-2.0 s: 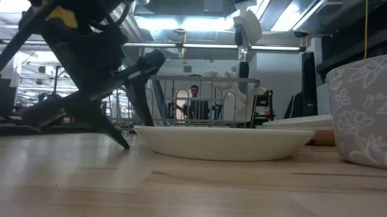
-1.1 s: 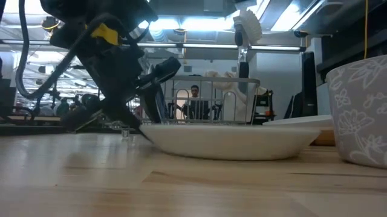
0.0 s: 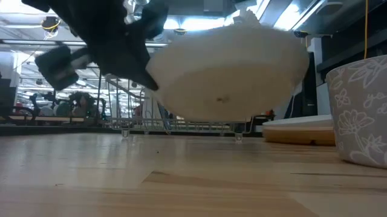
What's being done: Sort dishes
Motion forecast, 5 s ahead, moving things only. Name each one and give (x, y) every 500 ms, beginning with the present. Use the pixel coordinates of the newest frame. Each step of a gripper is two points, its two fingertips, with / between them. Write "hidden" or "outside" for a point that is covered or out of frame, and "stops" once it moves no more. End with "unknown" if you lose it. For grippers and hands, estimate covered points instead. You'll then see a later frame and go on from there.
large white plate: (227, 73) (211, 50) (203, 36) (205, 27) (205, 25) (200, 40) (192, 47) (183, 39) (164, 29) (144, 27) (133, 51)
robot's left gripper: (159, 84)/(159, 84) (143, 54)/(143, 55) (124, 40)/(124, 40) (124, 37)/(124, 37) (133, 17)/(133, 17) (131, 22)/(124, 23) (138, 17)/(125, 18) outside outside outside outside
robot's right gripper: outside outside outside outside (241, 3)/(231, 13) (232, 7)/(228, 11) (224, 7)/(222, 10) (202, 9)/(201, 11) outside outside (127, 19)/(130, 21)

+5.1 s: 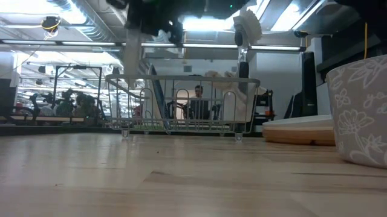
large white plate: (132, 54) (138, 83) (144, 88) (144, 91) (142, 92) (141, 94) (140, 94) (135, 93) (125, 91) (121, 90) (115, 88)
wire dish rack: (183, 105) (183, 105) (184, 105) (184, 105) (181, 105) (178, 105) (178, 105) (174, 104) (164, 102) (160, 101) (153, 100)
blue plate: (159, 98) (159, 98) (161, 98) (160, 98) (158, 98) (157, 98) (157, 98) (152, 97) (141, 95) (136, 94) (129, 93)
dish brush: (244, 63) (244, 63) (246, 64) (246, 64) (243, 64) (241, 64) (241, 64) (239, 63) (234, 61) (232, 60) (229, 59)
cream cloth: (233, 93) (233, 93) (235, 93) (235, 93) (232, 93) (230, 93) (230, 93) (228, 92) (221, 90) (218, 90) (214, 89)
robot's left gripper: outside outside outside outside outside outside outside outside outside (84, 4)/(78, 3) (79, 36)/(72, 36)
robot's right gripper: (127, 25)/(130, 27) (133, 45)/(135, 46) (138, 53)/(140, 55) (136, 58)/(141, 61) (124, 56)/(135, 61) (122, 59)/(132, 64) (121, 66)/(132, 70) (115, 62)/(126, 66) (109, 47)/(120, 51) (116, 47)/(127, 50) (107, 40)/(118, 44)

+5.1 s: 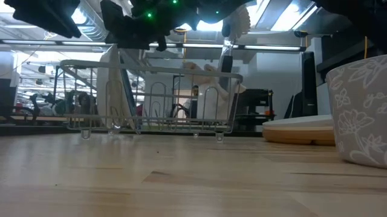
robot's left gripper: (80, 36)/(73, 36) (87, 42)/(82, 42) (88, 42)/(83, 42) (88, 41)/(83, 42) (88, 42)/(83, 42) (89, 39)/(84, 40) (95, 30)/(90, 30) stops
robot's right gripper: (105, 39)/(116, 43) (114, 41)/(125, 44) (120, 37)/(131, 38) (120, 45)/(130, 46) (123, 46)/(134, 46) (123, 8)/(133, 8) outside outside (327, 66)/(312, 68) (381, 105)/(361, 104) (360, 114)/(344, 109)

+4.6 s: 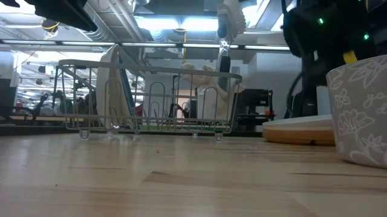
small white plate: (310, 122) (310, 122) (310, 122) (309, 120) (305, 106) (288, 72) (237, 46) (187, 19) (149, 16) (135, 30) (132, 19)
robot's right gripper: (381, 110)/(361, 107) (353, 117)/(337, 112) (351, 125)/(336, 120) (346, 124)/(344, 123) (335, 104)/(335, 104) (332, 46)/(332, 46) outside outside (146, 8)/(146, 9) (133, 30)/(134, 30) (129, 12)/(129, 12)

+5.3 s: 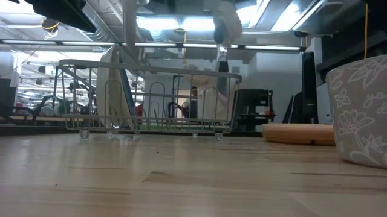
small white plate: (129, 12) (130, 2) (136, 12) (132, 36) (134, 51) (132, 59) (129, 62) (131, 66) (133, 69) stops
robot's left gripper: (95, 31)/(91, 30) (94, 32)/(90, 31) (90, 37)/(86, 37) (91, 36)/(86, 36) (104, 14)/(100, 13) (107, 9)/(103, 9) stops
robot's right gripper: outside outside outside (125, 34)/(125, 34) (127, 43)/(128, 44) (124, 44)/(125, 44) (116, 30)/(117, 31) (127, 46)/(128, 47) (128, 47)/(128, 47) (124, 42)/(125, 43) (128, 46)/(128, 47)

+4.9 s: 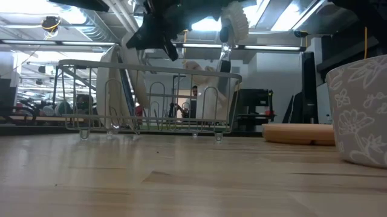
small white plate: (135, 71) (126, 67) (133, 76) (139, 88) (139, 91) (139, 93) (138, 91) (137, 89) (132, 82) (136, 87) (138, 90)
robot's left gripper: (107, 9)/(103, 9) (107, 9)/(103, 9) (108, 8)/(103, 10) (108, 8)/(103, 10) (108, 8)/(103, 10) (108, 8)/(103, 10) (108, 8)/(103, 10) (108, 8)/(103, 10) (108, 8)/(103, 10) (108, 8)/(103, 10) (121, 14)/(118, 17)
robot's right gripper: (128, 47)/(128, 48) (122, 34)/(122, 35) (128, 45)/(128, 45) (139, 60)/(139, 61) (136, 57)/(141, 63) (132, 50)/(137, 58) (130, 48)/(134, 52) (129, 47)/(132, 52) (123, 42)/(125, 44) (131, 53)/(134, 54) (136, 58)/(139, 60)

